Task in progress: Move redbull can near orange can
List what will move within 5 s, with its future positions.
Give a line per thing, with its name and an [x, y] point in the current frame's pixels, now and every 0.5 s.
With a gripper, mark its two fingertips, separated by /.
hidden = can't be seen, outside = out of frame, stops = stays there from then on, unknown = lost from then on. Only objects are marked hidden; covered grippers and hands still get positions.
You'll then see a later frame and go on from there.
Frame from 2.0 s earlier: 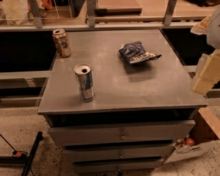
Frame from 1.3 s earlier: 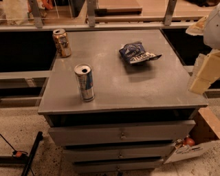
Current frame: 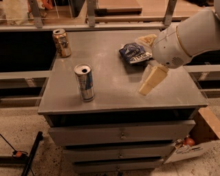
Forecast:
redbull can: [85, 83] [85, 83] [85, 83] [85, 83] [85, 83] [85, 83] [85, 83] [83, 84] [81, 86] [80, 87] [85, 77]
robot gripper: [139, 94]/[135, 41] [127, 97]/[125, 45] [115, 99]/[115, 49] [104, 101]/[105, 52] [92, 103]/[95, 55] [86, 104]/[92, 59] [80, 102]/[88, 62] [76, 93]/[83, 71] [75, 91]/[82, 73] [74, 90]/[81, 74] [79, 80]/[86, 64]

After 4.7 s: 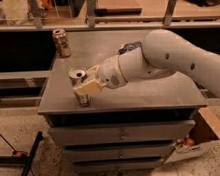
redbull can: [80, 87] [87, 72] [92, 61] [96, 52] [94, 50] [89, 51] [84, 51] [82, 48] [80, 48] [79, 48] [77, 47]
robot gripper: [74, 90]/[81, 74] [81, 75]/[88, 59] [87, 64]/[93, 49] [90, 54]/[97, 41] [88, 51]/[95, 39] [83, 52]/[89, 41] [78, 51]/[85, 41] [76, 48]/[82, 38] [74, 48]/[80, 38] [72, 48]/[78, 38] [71, 48]/[77, 37]

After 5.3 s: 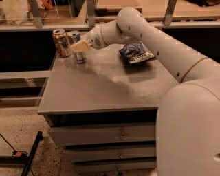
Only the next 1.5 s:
robot gripper: [71, 48]/[77, 37] [71, 52]/[78, 37] [72, 55]/[81, 34] [75, 55]/[84, 32]

